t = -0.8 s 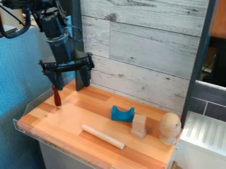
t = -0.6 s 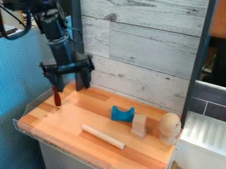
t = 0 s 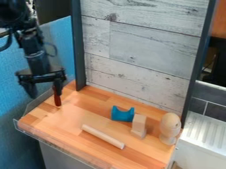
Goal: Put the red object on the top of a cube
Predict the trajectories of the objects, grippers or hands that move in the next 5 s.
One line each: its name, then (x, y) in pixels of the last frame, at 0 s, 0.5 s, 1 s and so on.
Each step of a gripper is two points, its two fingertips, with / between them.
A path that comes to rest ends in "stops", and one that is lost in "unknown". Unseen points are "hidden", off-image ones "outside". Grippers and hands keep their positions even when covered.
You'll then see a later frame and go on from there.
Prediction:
red wooden pin: (57, 96) (57, 96) (57, 96) (57, 96) (57, 96) (59, 97) (83, 93) (126, 90) (150, 90) (147, 95) (143, 104)
black robot gripper: (34, 98)/(59, 95) (23, 96)/(48, 93) (31, 95)/(54, 92) (39, 94)/(61, 92) (46, 92)/(66, 90) (55, 92)/(66, 91) (78, 90)/(87, 86) (121, 85)/(132, 83) (146, 84)/(158, 83) (144, 89)/(155, 90) (139, 97)/(151, 99)

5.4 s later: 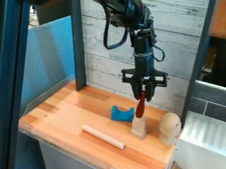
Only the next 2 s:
red wooden pin: (141, 106) (141, 105) (141, 104) (139, 107) (138, 109)
black robot gripper: (138, 99)/(149, 101) (138, 99)/(149, 101) (138, 98)/(148, 99) (136, 100)/(146, 102) (135, 103)/(145, 105)

